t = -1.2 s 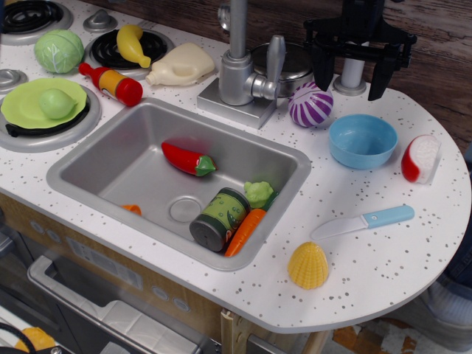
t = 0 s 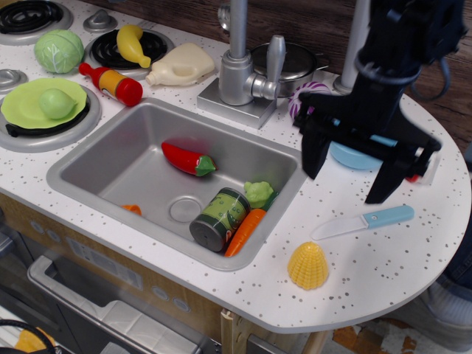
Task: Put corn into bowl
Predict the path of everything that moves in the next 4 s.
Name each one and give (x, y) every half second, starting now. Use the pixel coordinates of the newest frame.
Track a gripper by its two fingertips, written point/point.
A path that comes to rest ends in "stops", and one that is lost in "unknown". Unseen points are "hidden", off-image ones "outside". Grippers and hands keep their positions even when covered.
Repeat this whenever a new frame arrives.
yellow toy corn: (308, 265) (308, 265) (306, 266) (302, 269) (314, 245) (350, 182) (366, 145) (363, 139) (361, 135)
black robot gripper: (310, 178)/(372, 203) (294, 226)/(352, 252) (283, 256)/(335, 281) (282, 260)/(325, 280) (296, 237)/(336, 253) (332, 174)/(374, 190) (349, 135)/(386, 151) (350, 122)/(386, 142) (350, 114)/(386, 136)

